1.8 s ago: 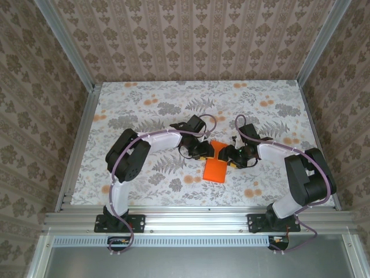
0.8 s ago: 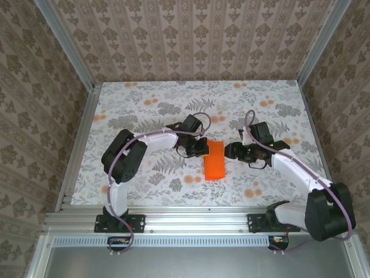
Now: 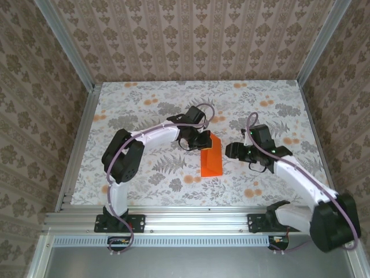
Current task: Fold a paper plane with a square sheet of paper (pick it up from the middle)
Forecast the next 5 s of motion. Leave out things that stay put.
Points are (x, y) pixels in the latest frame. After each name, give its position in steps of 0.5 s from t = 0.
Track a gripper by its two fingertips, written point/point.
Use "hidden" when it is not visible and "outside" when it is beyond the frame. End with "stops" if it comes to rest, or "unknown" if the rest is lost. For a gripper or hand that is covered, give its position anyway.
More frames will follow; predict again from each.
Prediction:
robot's left gripper: (210, 148)/(210, 147) (208, 153)/(208, 153) (202, 153)/(202, 153) (202, 152)/(202, 152) (202, 152)/(202, 152) (202, 153)/(202, 152) (202, 153)/(202, 153) (202, 153)/(202, 153) (190, 149)/(198, 147) (189, 155)/(191, 154) (197, 163)/(197, 163)
robot's right gripper: (226, 151)/(236, 153) (218, 163)/(225, 166) (215, 163)/(222, 166) (205, 174)/(214, 170) (199, 179)/(209, 171) (200, 174)/(207, 168) (203, 173)/(207, 170) (206, 172)/(206, 172) (202, 170)/(202, 170) (205, 166)/(205, 166) (206, 168)/(207, 168)

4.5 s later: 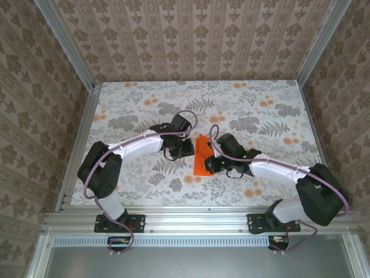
robot's left gripper: (189, 154)/(191, 154) (197, 163)/(197, 163) (197, 164)/(197, 164) (186, 156)/(187, 156) (184, 160)/(185, 160) (191, 168)/(192, 167) stops

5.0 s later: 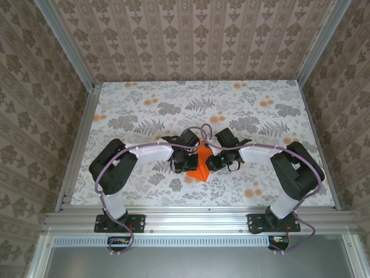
robot's left gripper: (193, 170)/(193, 170) (193, 170)/(193, 170) (193, 169)/(193, 169) (193, 170)/(193, 170) (193, 170)/(193, 170) (193, 170)/(193, 170) (193, 169)/(193, 169) (193, 169)/(193, 169) (192, 169)/(193, 169) (197, 157)/(198, 157) (201, 158)/(202, 157)

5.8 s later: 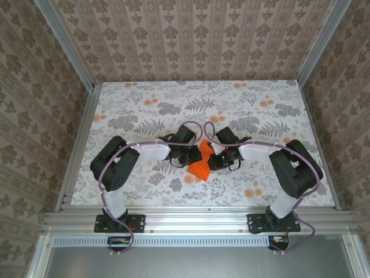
robot's right gripper: (210, 167)/(211, 167) (210, 167)/(211, 167) (207, 166)/(212, 165) (206, 159)/(211, 158) (200, 168)/(202, 168) (203, 173)/(205, 173) (205, 178)/(207, 178) (205, 179)/(208, 180) (209, 182)/(211, 183) (204, 174)/(206, 175) (204, 182)/(207, 182)

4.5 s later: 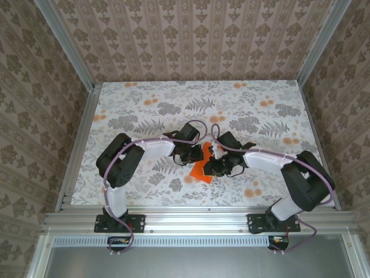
robot's right gripper: (203, 174)/(206, 175) (204, 182)/(207, 183) (206, 184)/(208, 185) (207, 186)/(208, 186) (208, 183)/(208, 183) (206, 179)/(206, 179) (205, 176)/(207, 176) (202, 172)/(203, 172) (204, 174)/(206, 175) (208, 177)/(209, 177) (207, 173)/(208, 174)

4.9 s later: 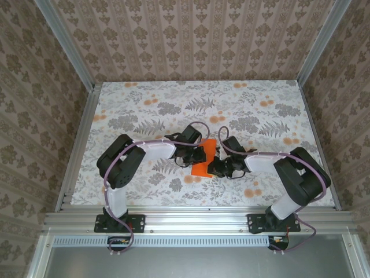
robot's left gripper: (202, 161)/(204, 161) (202, 160)/(205, 159) (207, 164)/(208, 163) (207, 164)/(208, 164) (205, 164)/(207, 164) (202, 161)/(203, 160) (195, 155)/(197, 154) (189, 151)/(191, 150) (200, 155)/(201, 154) (200, 159)/(201, 159) (200, 160)/(201, 159)

